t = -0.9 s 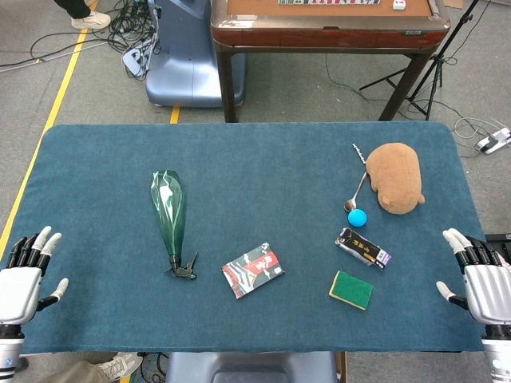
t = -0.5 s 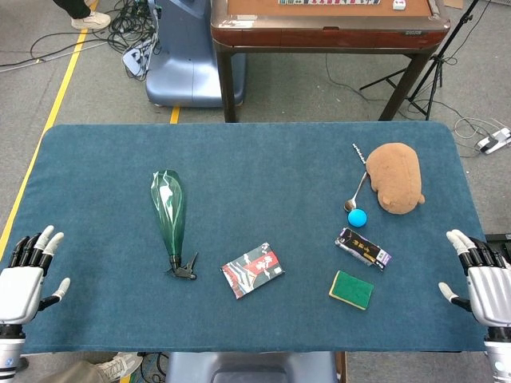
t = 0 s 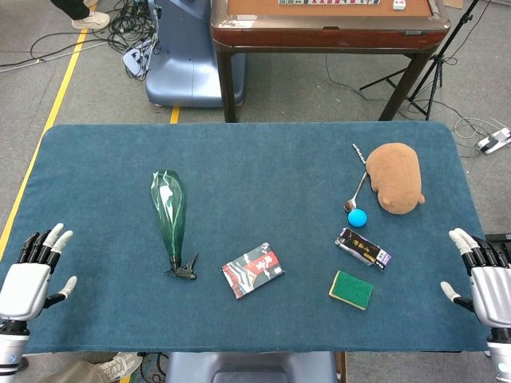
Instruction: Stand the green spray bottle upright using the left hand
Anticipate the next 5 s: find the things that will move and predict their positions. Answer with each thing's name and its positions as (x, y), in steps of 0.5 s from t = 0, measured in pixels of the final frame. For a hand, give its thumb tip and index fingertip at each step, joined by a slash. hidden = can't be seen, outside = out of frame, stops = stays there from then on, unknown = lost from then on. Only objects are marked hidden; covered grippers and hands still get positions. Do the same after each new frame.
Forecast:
green spray bottle: (171, 218) (171, 218) (171, 218) (171, 218) (171, 218) (170, 218) (145, 223) (142, 223) (142, 225) (160, 225) (184, 221)
left hand: (75, 278)/(71, 232) (105, 262)/(116, 219) (138, 251)/(163, 222) (156, 250)/(184, 229) (162, 242)/(185, 229) (161, 232)/(183, 223) (145, 237)/(163, 229) (141, 241)/(161, 232) (145, 246)/(161, 238) (160, 245)/(176, 231) (179, 235)/(192, 214)

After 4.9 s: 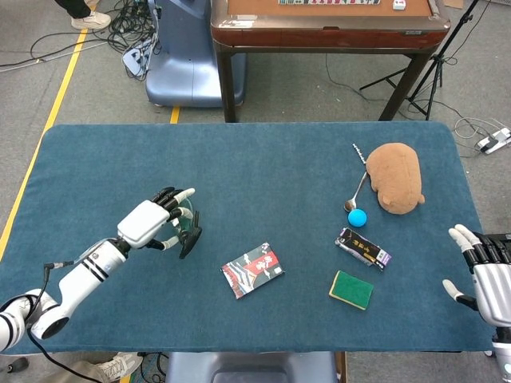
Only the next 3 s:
green spray bottle: (184, 223) (186, 214) (186, 205) (181, 201) stops
left hand: (178, 238)/(192, 216) (184, 225)/(193, 203) (186, 214)/(191, 191) (179, 214)/(183, 180) (172, 216)/(172, 174) (140, 216)/(135, 171) (112, 215)/(104, 170)

